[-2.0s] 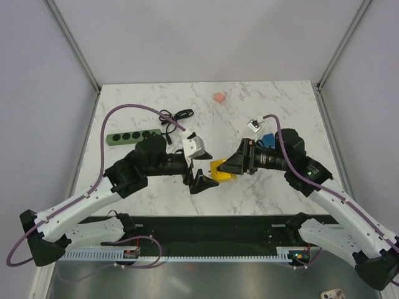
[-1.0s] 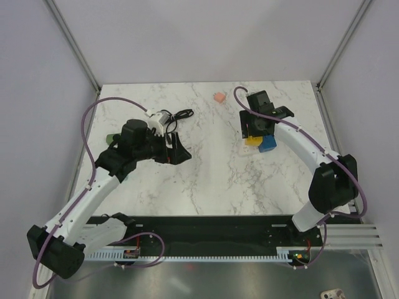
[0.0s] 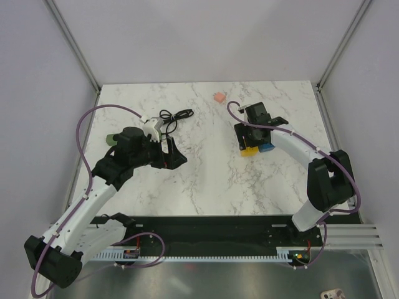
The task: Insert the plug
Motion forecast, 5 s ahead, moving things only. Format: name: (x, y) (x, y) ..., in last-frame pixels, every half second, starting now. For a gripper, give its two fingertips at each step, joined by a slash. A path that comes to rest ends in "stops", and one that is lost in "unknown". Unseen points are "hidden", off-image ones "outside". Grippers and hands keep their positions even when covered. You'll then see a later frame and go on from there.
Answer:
yellow cube adapter: (249, 149) (250, 148) (249, 147) (248, 145) (247, 146) (246, 147) (241, 148) (239, 148) hidden hidden hidden
blue cube adapter: (266, 144) (266, 144) (266, 144) (266, 144) (265, 143) hidden (262, 145) (261, 147) (259, 148) (258, 150) (256, 152)
robot's right gripper: (241, 147)/(256, 143) (242, 147)/(256, 142) (241, 144)/(256, 141) (240, 143)/(254, 140) (239, 140)/(253, 138) (240, 141)/(254, 141) (234, 142)/(248, 143) (233, 141)/(247, 143) (232, 141)/(246, 144) (231, 141)/(245, 144) (229, 145)/(244, 147)

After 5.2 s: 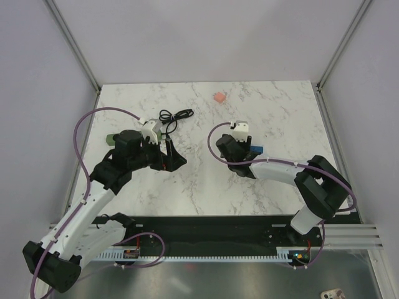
blue cube adapter: (256, 153) (256, 153) hidden hidden (273, 158) hidden (273, 158) hidden (275, 158) stops
robot's left gripper: (169, 157)/(186, 160) (168, 156)/(185, 160) (167, 156)/(184, 159) (167, 155)/(184, 159) (166, 155)/(183, 158) (166, 155)/(183, 158) (167, 155)/(184, 158) (166, 156)/(183, 155) (143, 155)/(157, 140) (115, 173)/(120, 153) (118, 181)/(123, 161)
robot's right gripper: (228, 148)/(242, 149) (228, 158)/(245, 156) (229, 156)/(246, 154) (248, 156)/(265, 154) (250, 150)/(268, 148) (256, 151)/(257, 151) (255, 149)/(256, 149) (257, 154)/(258, 154) (241, 149)/(256, 148) (231, 148)/(250, 144) (231, 150)/(249, 146)

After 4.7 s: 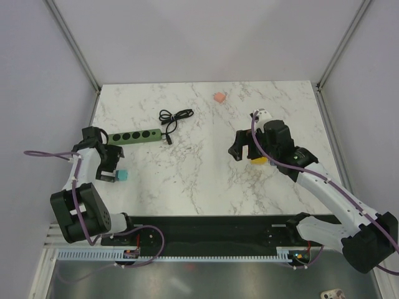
teal plug: (122, 175) (122, 175) (122, 174) (174, 147) (199, 168) (202, 171) (199, 171) (198, 162) (208, 150) (212, 146) (211, 146)
robot's left gripper: (117, 178)/(122, 158) (120, 184)/(124, 165) (122, 176)/(125, 170) (172, 149)/(179, 149) (198, 170)/(203, 176) (198, 171)/(203, 178) (194, 168)/(204, 180) (190, 154)/(203, 169) (196, 154)/(208, 162) (207, 153)/(214, 158) (211, 150)/(216, 153)
robot's right gripper: (230, 150)/(248, 145) (231, 150)/(249, 145) (231, 151)/(249, 146) (224, 157)/(235, 155) (214, 156)/(221, 156) (198, 169)/(205, 169) (197, 171)/(200, 171) (199, 159)/(202, 158) (213, 148)/(214, 147) (217, 145)/(216, 144) (217, 146)/(216, 145)

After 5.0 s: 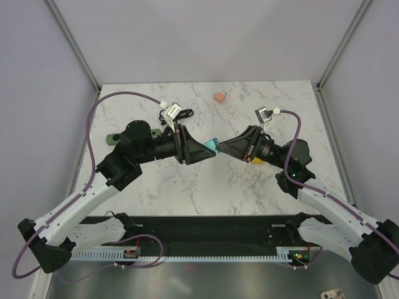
teal plug: (211, 146) (205, 142) (171, 120) hidden (115, 121) (120, 129) (116, 127) (115, 126) (116, 129) stops
robot's left gripper: (211, 150)/(215, 153) (210, 148)/(212, 149) (161, 124)/(164, 120) (134, 114)/(139, 111) (113, 123)/(115, 118) (121, 130)/(121, 125) (119, 130)/(119, 126) (117, 129)/(117, 124) (117, 131)/(117, 127) stops
robot's right gripper: (217, 146)/(216, 145) (215, 146)/(213, 144) (222, 148)/(228, 147) (218, 155)/(229, 155) (215, 160)/(227, 159) (214, 161)/(227, 160) (213, 161)/(226, 160) stops

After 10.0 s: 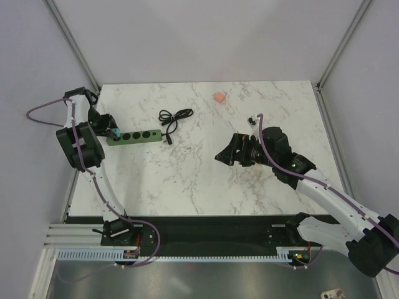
robot's left gripper: (117, 138)/(118, 131) (114, 146)/(119, 130) (95, 137)/(107, 122) (108, 123)/(124, 117) (108, 127)/(123, 123) (110, 132)/(123, 129) (112, 128)/(119, 127) (113, 123)/(113, 123) stops
robot's right gripper: (217, 157)/(231, 157) (221, 157)/(236, 156) (223, 158)/(238, 157) (223, 159)/(238, 158) (222, 160)/(237, 159) (222, 160)/(238, 158) (222, 160)/(237, 159) (222, 160)/(237, 159) (222, 160)/(238, 159) (223, 159)/(238, 158) (224, 156)/(240, 156)

